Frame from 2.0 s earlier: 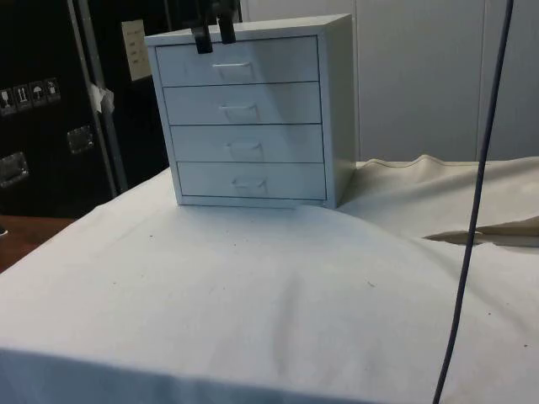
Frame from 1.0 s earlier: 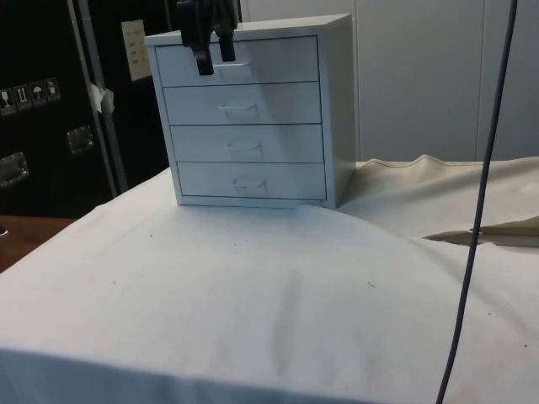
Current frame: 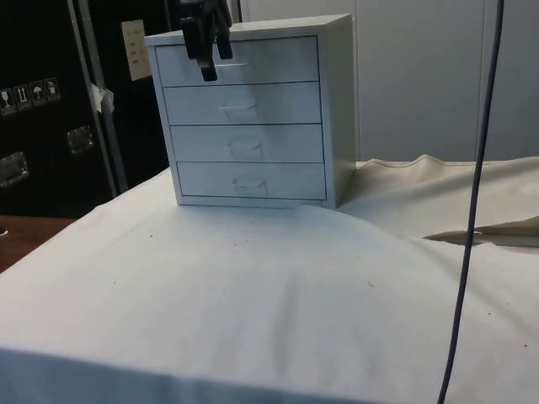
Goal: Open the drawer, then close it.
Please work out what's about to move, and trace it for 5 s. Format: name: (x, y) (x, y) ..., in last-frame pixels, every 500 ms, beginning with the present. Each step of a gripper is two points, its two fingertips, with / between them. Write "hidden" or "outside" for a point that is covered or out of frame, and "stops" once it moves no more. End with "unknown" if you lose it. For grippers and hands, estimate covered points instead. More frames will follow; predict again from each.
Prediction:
white metal drawer: (239, 61) (239, 61) (239, 61) (239, 61) (237, 63) (234, 63) (232, 62) (228, 62) (224, 64) (220, 68) (215, 72)
black robot gripper: (211, 80)/(227, 58) (216, 84)/(229, 58) (214, 88)/(227, 60) (216, 92)/(227, 60) (220, 82)/(226, 68) (220, 77)/(223, 70) (216, 76)/(219, 68) (211, 75)/(213, 68) (204, 78)/(206, 71) (197, 84)/(199, 76) (190, 90)/(191, 82)

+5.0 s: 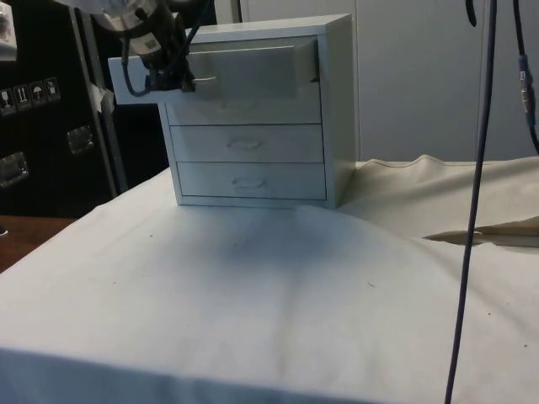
white metal drawer: (215, 72) (211, 74) (211, 73) (211, 73) (215, 91) stops
black robot gripper: (190, 90)/(191, 82) (184, 94)/(185, 86) (182, 93)/(184, 85) (183, 93)/(184, 83) (177, 111)/(186, 61) (168, 127)/(178, 69) (169, 143)/(179, 89) (179, 137)/(184, 116) (183, 129)/(186, 118) (185, 121)/(187, 113) (188, 114)/(189, 109)

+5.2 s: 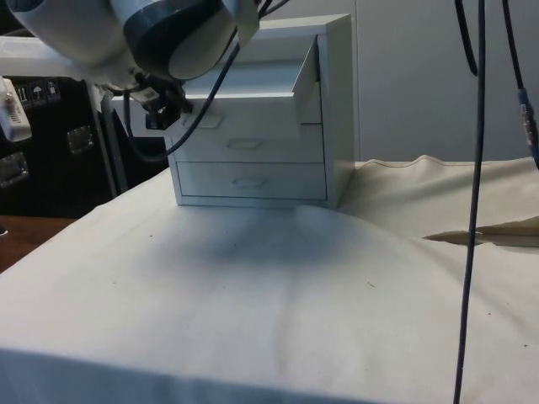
white metal drawer: (215, 91) (216, 83) (218, 76) (221, 70) (227, 68) (233, 65) (238, 63) stops
black robot gripper: (189, 112)/(190, 107) (189, 94)/(191, 89) (190, 75)/(192, 70) (195, 66)/(197, 61) (204, 63)/(206, 58) (214, 62)/(216, 57) (222, 60)/(224, 55) (225, 58)/(227, 53) (221, 50)/(223, 45) (214, 49)/(217, 43) (207, 58)/(210, 52)

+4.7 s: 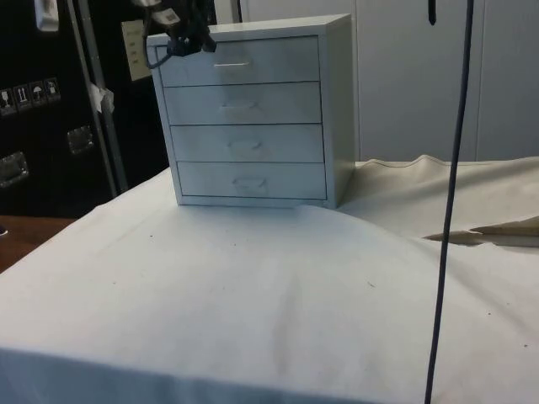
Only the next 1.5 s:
black robot gripper: (211, 51)/(215, 45) (204, 62)/(207, 56) (197, 71)/(200, 64) (194, 74)/(198, 66)

